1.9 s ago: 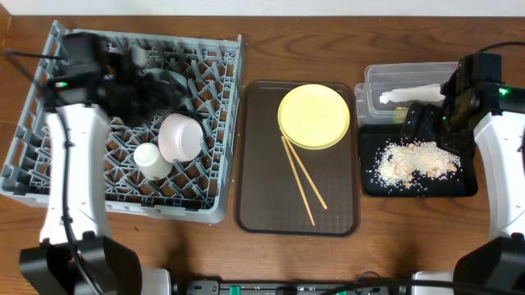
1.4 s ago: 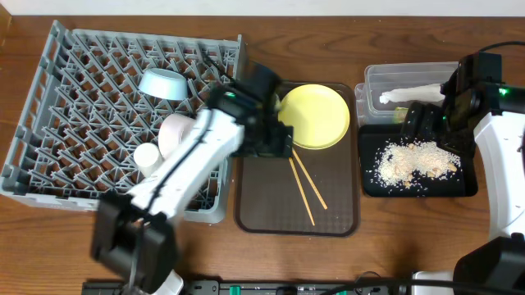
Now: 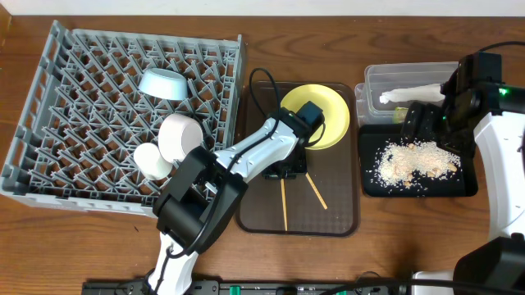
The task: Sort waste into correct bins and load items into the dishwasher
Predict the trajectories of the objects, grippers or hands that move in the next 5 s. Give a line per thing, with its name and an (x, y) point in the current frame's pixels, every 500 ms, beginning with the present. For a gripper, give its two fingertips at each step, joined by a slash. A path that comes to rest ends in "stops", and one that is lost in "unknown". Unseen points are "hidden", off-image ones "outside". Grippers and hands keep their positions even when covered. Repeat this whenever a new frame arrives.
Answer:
wooden chopstick: (283, 184) (258, 148) (218, 107) (218, 116) (217, 125) (217, 125) (217, 125) (217, 125) hidden hidden (217, 125)
wooden chopstick: (304, 169) (304, 169) (304, 169) (304, 169) (304, 169) (304, 169) (301, 169) (290, 165) (265, 137) (237, 117) (223, 116)
robot's left gripper: (282, 177)/(284, 177) (260, 141)/(262, 141) (219, 93)/(221, 93) (209, 97)/(221, 100) (251, 118)/(271, 119) (292, 158)/(312, 159) (293, 171)/(305, 171) (294, 171)/(298, 171) (266, 138)/(268, 138) (219, 96)/(221, 96) (201, 92)/(227, 96)

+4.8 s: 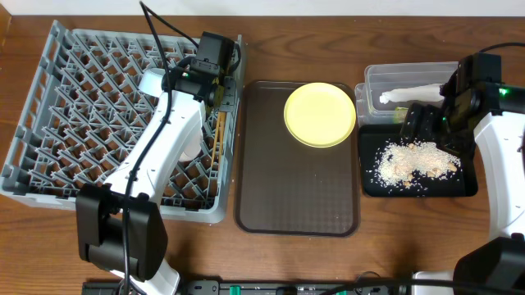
wooden chopstick: (223, 116) hidden (223, 129) (223, 129) (223, 129) hidden (223, 129) stops
yellow plate: (320, 115) (320, 115) (320, 115) (298, 122) (279, 98) (251, 73) (232, 72) (228, 74) (227, 80) (226, 86) (226, 86)
robot's left gripper: (206, 93)/(220, 95) (248, 88)/(277, 98) (312, 133)/(329, 158) (312, 154)/(315, 158) (312, 134)/(313, 135) (277, 86)/(279, 86) (247, 69)/(248, 69) (243, 70)/(244, 70) (204, 64)/(230, 61) (158, 118)/(193, 111) (151, 150)/(188, 143)
robot's right gripper: (403, 132)/(445, 148) (403, 132)/(445, 148) (403, 132)/(445, 148) (403, 132)/(445, 149) (403, 132)/(445, 149) (403, 132)/(445, 149) (403, 133)/(445, 149) (403, 133)/(445, 149) (403, 133)/(445, 150) (400, 90)/(440, 102) (387, 123)/(427, 129)

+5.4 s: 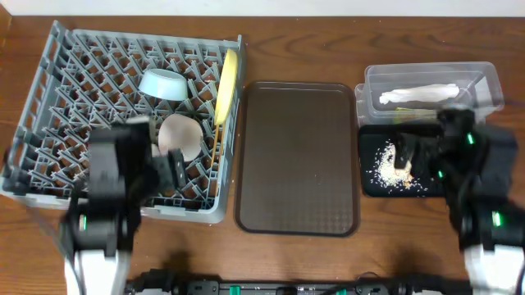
robot's left gripper: (143, 161)/(183, 157) (135, 184)/(177, 182) (135, 185)/(177, 182) (135, 185)/(177, 182) (135, 185)/(177, 182) (135, 185)/(177, 182) (135, 185)/(177, 182) (134, 189)/(177, 187) (147, 172)/(185, 172) (148, 168)/(185, 167) (148, 168)/(185, 167)
robot's right gripper: (398, 136)/(444, 139) (400, 179)/(448, 183) (395, 202)/(442, 207) (395, 179)/(444, 176) (392, 163)/(445, 156) (389, 169)/(437, 167) stops

